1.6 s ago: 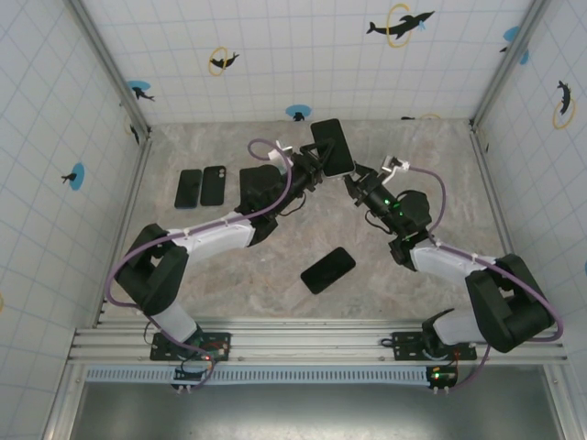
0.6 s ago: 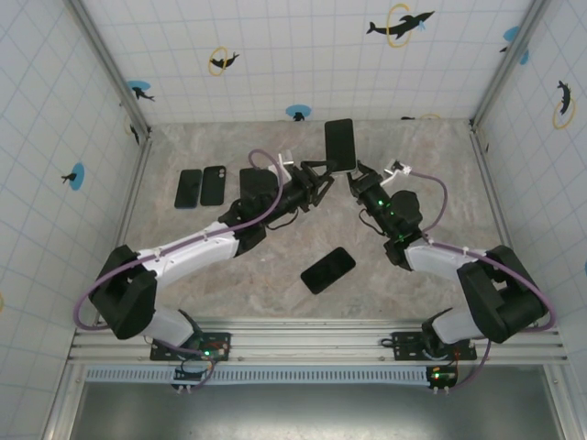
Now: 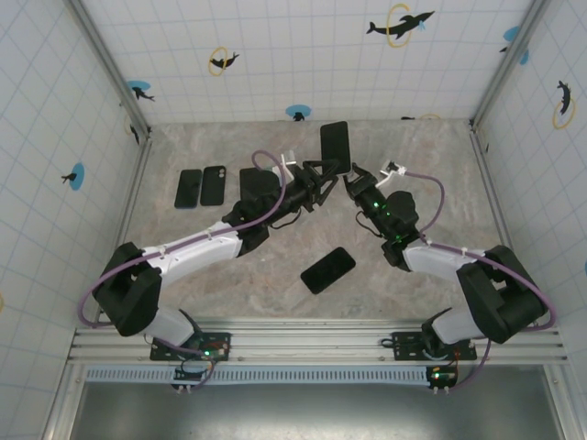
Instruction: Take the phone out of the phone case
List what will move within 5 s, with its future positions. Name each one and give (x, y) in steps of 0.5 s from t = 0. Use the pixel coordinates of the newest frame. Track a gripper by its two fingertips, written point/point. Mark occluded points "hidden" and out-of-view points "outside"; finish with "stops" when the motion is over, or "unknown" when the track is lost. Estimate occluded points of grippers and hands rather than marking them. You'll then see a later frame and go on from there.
black phone with silver edge: (336, 148) (336, 147) (336, 146) (336, 146) (333, 151) (324, 163) (316, 174) (309, 184) (316, 180) stops
clear phone case with white ring: (336, 149) (336, 148) (336, 147) (336, 148) (341, 152) (353, 157) (361, 164) (361, 171) (361, 174) (363, 177) (364, 179)
robot's left gripper: (337, 177)/(339, 163) (337, 179)/(338, 167) (337, 176)/(338, 164) (341, 159)/(340, 153) (347, 150)/(347, 148) (344, 155)/(343, 153) (319, 178)/(319, 177) (314, 188)/(315, 186) (321, 184)/(321, 182) (320, 185)/(321, 182) (318, 193)/(319, 183)
robot's right gripper: (342, 161)/(343, 162) (341, 160)/(342, 161) (342, 159)/(342, 161) (345, 163)/(345, 164) (344, 165)/(345, 166) (360, 169)/(361, 171) (363, 175)/(364, 176) (365, 181)/(366, 183) (365, 183)/(366, 185) (366, 186)/(367, 187) (367, 188)/(368, 190)

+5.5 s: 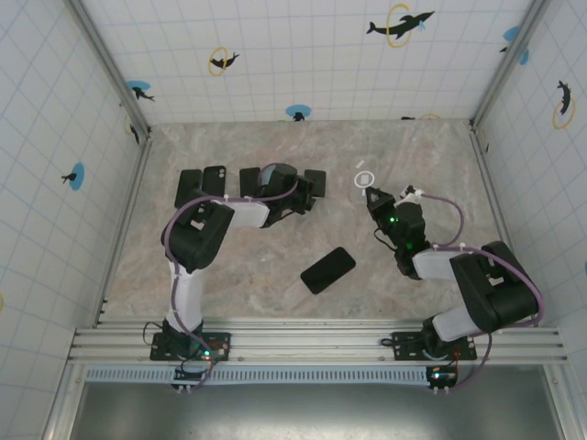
clear phone case with white ring: (364, 179) (365, 179) (367, 180) (366, 181) (358, 181) (349, 181) (340, 183) stops
robot's left gripper: (317, 195)/(319, 182) (316, 206)/(319, 192) (316, 214)/(317, 200) (321, 208)/(323, 194) (320, 207)/(323, 192) (316, 195)/(324, 176) (289, 194)/(306, 174) (279, 194)/(298, 176) (271, 192)/(293, 177) (258, 179)/(286, 174) (261, 173)/(289, 176)
robot's right gripper: (368, 188)/(369, 189) (370, 189)/(371, 190) (370, 189)/(371, 191) (372, 188)/(373, 190) (370, 191)/(370, 193) (353, 188)/(354, 190) (344, 189)/(345, 190) (340, 190)/(345, 195) (343, 186)/(356, 196) (354, 188)/(378, 201) (362, 205)/(389, 218)

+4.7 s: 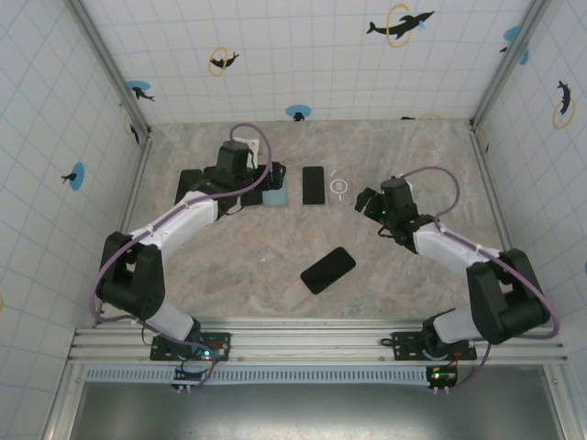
black phone with teal edge: (328, 269) (328, 269) (328, 269) (328, 269) (328, 269) (330, 266) (338, 248) (345, 231) (354, 215) (360, 212) (369, 194)
black phone case: (328, 269) (328, 269) (328, 269) (328, 269) (328, 269) (330, 266) (338, 248) (345, 231) (354, 215) (360, 212) (369, 194)
robot's left gripper: (255, 170)/(284, 170) (269, 185)/(295, 193) (303, 228)/(326, 246) (318, 250)/(341, 270) (318, 259)/(340, 280) (321, 260)/(338, 277) (317, 247)/(337, 260) (334, 216)/(358, 218) (343, 214)/(367, 211) (347, 207)/(377, 201) (342, 180)/(364, 168)
robot's right gripper: (359, 196)/(385, 210) (359, 218)/(387, 230) (364, 224)/(393, 231) (378, 232)/(406, 241) (384, 234)/(411, 245) (379, 238)/(404, 250) (372, 242)/(394, 255) (354, 240)/(368, 247) (353, 229)/(359, 232) (358, 225)/(360, 226) (367, 210)/(368, 211)

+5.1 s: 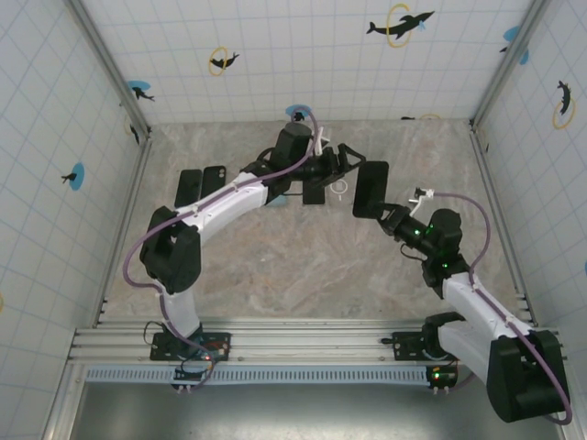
black phone with teal edge: (371, 190) (365, 177) (365, 171) (365, 166) (361, 160) (361, 156) (363, 157) (364, 157) (368, 152) (373, 146) (353, 146)
black phone case: (371, 190) (365, 177) (365, 171) (365, 166) (361, 160) (361, 156) (363, 157) (364, 157) (368, 152) (373, 146) (353, 146)
robot's left gripper: (345, 175)/(365, 162) (370, 161)/(376, 153) (370, 156)/(372, 151) (369, 155)/(370, 153) (357, 143)/(358, 142) (357, 141)/(358, 139) (358, 141)/(359, 140) (359, 142)/(360, 140) (361, 141)/(362, 139) (370, 128)/(371, 126) (349, 126)/(350, 125)
robot's right gripper: (368, 203)/(369, 205) (363, 188)/(363, 190) (366, 184)/(366, 186) (369, 179)/(367, 187) (368, 184)/(368, 188) (361, 185)/(361, 189) (359, 184)/(358, 187) (359, 183)/(358, 185) (359, 184)/(359, 186) (364, 199)/(365, 200) (358, 186)/(365, 182)

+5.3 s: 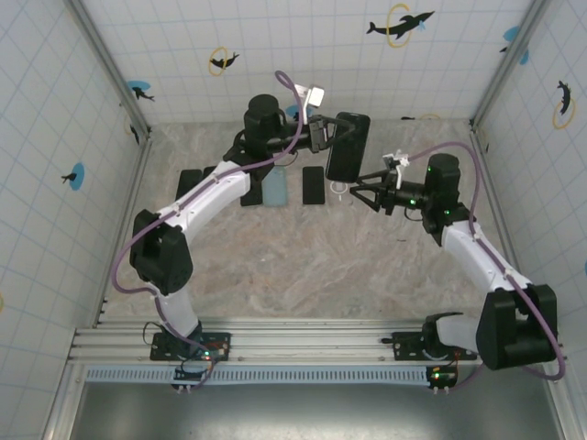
black phone with teal edge: (348, 148) (345, 154) (343, 153) (342, 152) (340, 147) (345, 146) (348, 151) (345, 153) (341, 154) (342, 156) (343, 159)
black phone case: (348, 148) (345, 154) (343, 153) (342, 152) (340, 147) (345, 146) (348, 151) (345, 153) (341, 155) stops
robot's left gripper: (354, 128)/(354, 128) (353, 137)/(354, 137) (352, 137)/(353, 138) (351, 134)/(351, 135) (349, 130)/(349, 131) (356, 130)/(356, 131) (358, 131)/(358, 132) (352, 123)/(352, 122) (337, 134)/(337, 132) (333, 144)/(335, 134) (321, 156)/(326, 138)
robot's right gripper: (350, 189)/(356, 181) (340, 195)/(342, 186) (339, 193)/(339, 187) (338, 192)/(338, 188) (336, 186)/(336, 183) (342, 171)/(343, 168) (340, 172)/(343, 166) (343, 166)/(347, 161) (346, 159)/(346, 162) stops

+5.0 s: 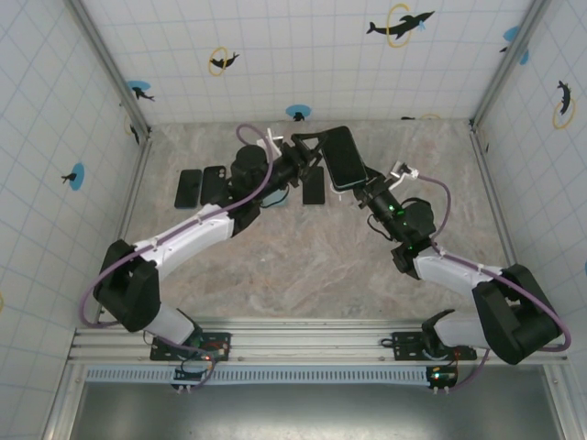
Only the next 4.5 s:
black phone with teal edge: (343, 159) (348, 162) (349, 163) (347, 164) (345, 167) (346, 166) (354, 164) (363, 161) (371, 157) (370, 172)
black phone case: (343, 159) (348, 163) (349, 164) (348, 166) (346, 171) (347, 171) (354, 171) (363, 170) (369, 171) (401, 171)
robot's left gripper: (322, 155)/(327, 137) (337, 188)/(341, 167) (347, 189)/(349, 169) (348, 182)/(348, 166) (348, 178)/(348, 174) (348, 178)/(348, 177) (354, 176)/(353, 175) (368, 172)/(368, 171) (382, 161)/(382, 160) (371, 180)/(371, 178)
robot's right gripper: (350, 161)/(350, 161) (356, 164)/(356, 165) (356, 165)/(356, 166) (353, 166)/(353, 167) (351, 173)/(351, 173) (352, 173)/(352, 174) (361, 175)/(362, 176) (370, 172)/(371, 173) (368, 177)/(369, 178) (406, 172)/(406, 173)

